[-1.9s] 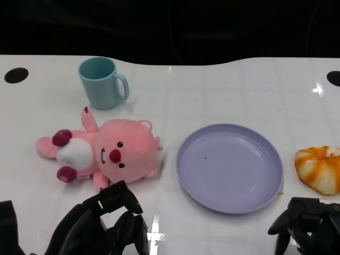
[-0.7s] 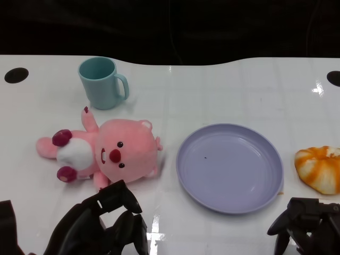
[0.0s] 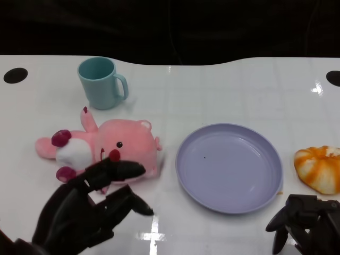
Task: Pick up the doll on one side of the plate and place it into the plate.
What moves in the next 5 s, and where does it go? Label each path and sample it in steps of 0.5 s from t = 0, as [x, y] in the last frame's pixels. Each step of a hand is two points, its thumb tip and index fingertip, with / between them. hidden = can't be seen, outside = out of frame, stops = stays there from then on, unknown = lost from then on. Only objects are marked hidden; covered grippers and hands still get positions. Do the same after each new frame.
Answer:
pink plush doll: [105, 150] [105, 150] [105, 150] [105, 150] [105, 150] [106, 149] [106, 147] [107, 146] [112, 145] [117, 144] [124, 140]
left robot hand: [153, 214]/[145, 170] [134, 188]/[142, 129] [122, 173]/[118, 95] [102, 171]/[107, 99] [90, 168]/[98, 105] [87, 171]/[96, 120] [87, 168]/[96, 127] [88, 165]/[97, 134] [94, 164]/[103, 130] [100, 164]/[109, 126] [107, 160]/[116, 118]

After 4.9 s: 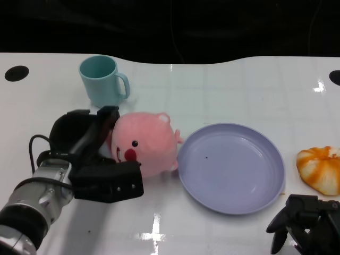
pink plush doll: [122, 143] [131, 125] [164, 123] [194, 132] [225, 141] [235, 143] [225, 143] [221, 146] [220, 150] stops
left robot hand: [105, 163]/[114, 122] [115, 146]/[124, 100] [147, 144]/[158, 97] [177, 152]/[189, 106] [207, 159]/[219, 115] [215, 164]/[240, 111] [217, 161]/[248, 99] [208, 165]/[235, 98] [195, 171]/[219, 99] [170, 163]/[190, 130] [151, 178]/[158, 158]
right robot hand: [273, 253]/[267, 232] [273, 254]/[266, 232] [273, 253]/[266, 231] [270, 254]/[263, 234] [268, 254]/[260, 236] [268, 254]/[260, 236] [268, 254]/[260, 236] [268, 254]/[260, 234] [269, 254]/[261, 233] stops

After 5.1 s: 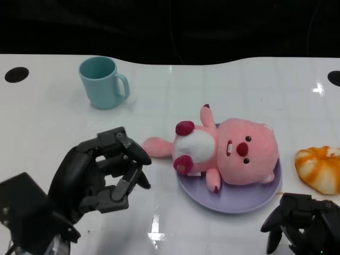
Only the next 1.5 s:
left robot hand: [149, 187]/[150, 162] [145, 221]/[142, 196] [143, 240]/[137, 211] [141, 249]/[132, 214]
right robot hand: [269, 253]/[261, 231] [269, 253]/[262, 231] [272, 254]/[264, 232] [275, 254]/[268, 234]

